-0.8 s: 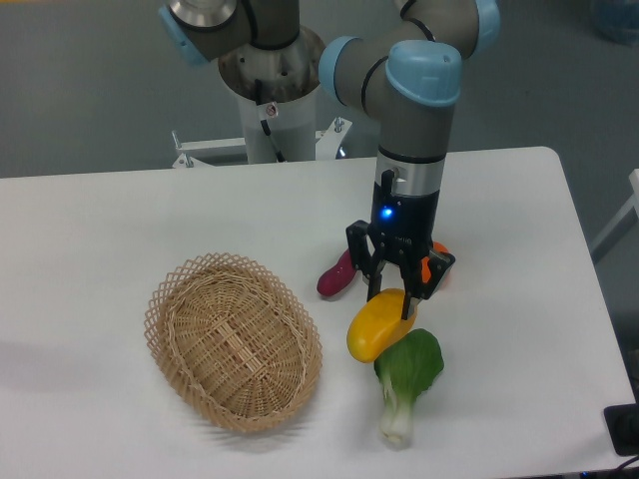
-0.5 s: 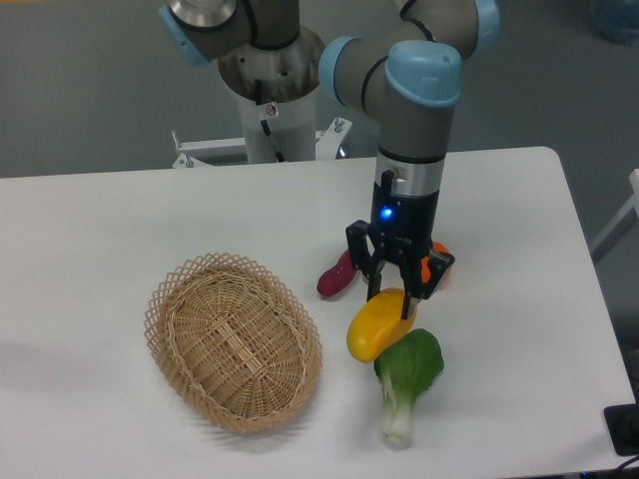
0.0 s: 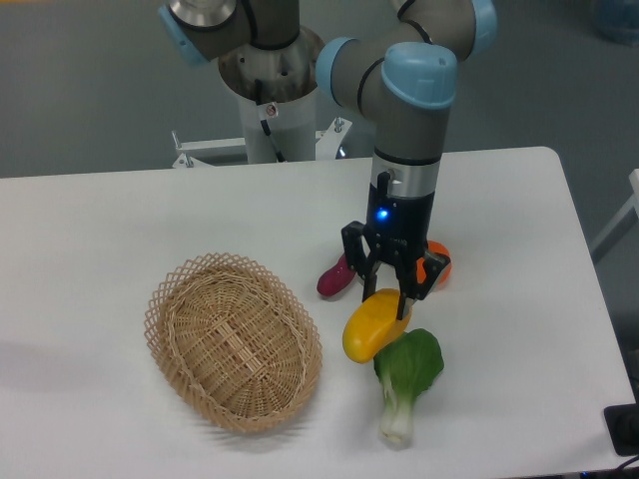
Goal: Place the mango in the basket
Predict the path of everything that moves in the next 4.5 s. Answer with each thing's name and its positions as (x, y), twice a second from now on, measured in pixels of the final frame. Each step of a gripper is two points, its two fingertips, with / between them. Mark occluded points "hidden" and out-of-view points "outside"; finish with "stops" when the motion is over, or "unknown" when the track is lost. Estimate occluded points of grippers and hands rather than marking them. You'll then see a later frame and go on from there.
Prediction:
yellow mango: (375, 325) (347, 329) (314, 338) (281, 346) (249, 349) (233, 347) (226, 349) stops
gripper: (398, 315)/(373, 303) (371, 317)/(345, 307) (324, 328)/(301, 315) (296, 336)/(275, 325) (269, 342)/(249, 329) (249, 336)/(230, 322) (252, 340)/(227, 322) (264, 348)/(223, 318) (306, 345)/(259, 318) (392, 305)/(346, 273)

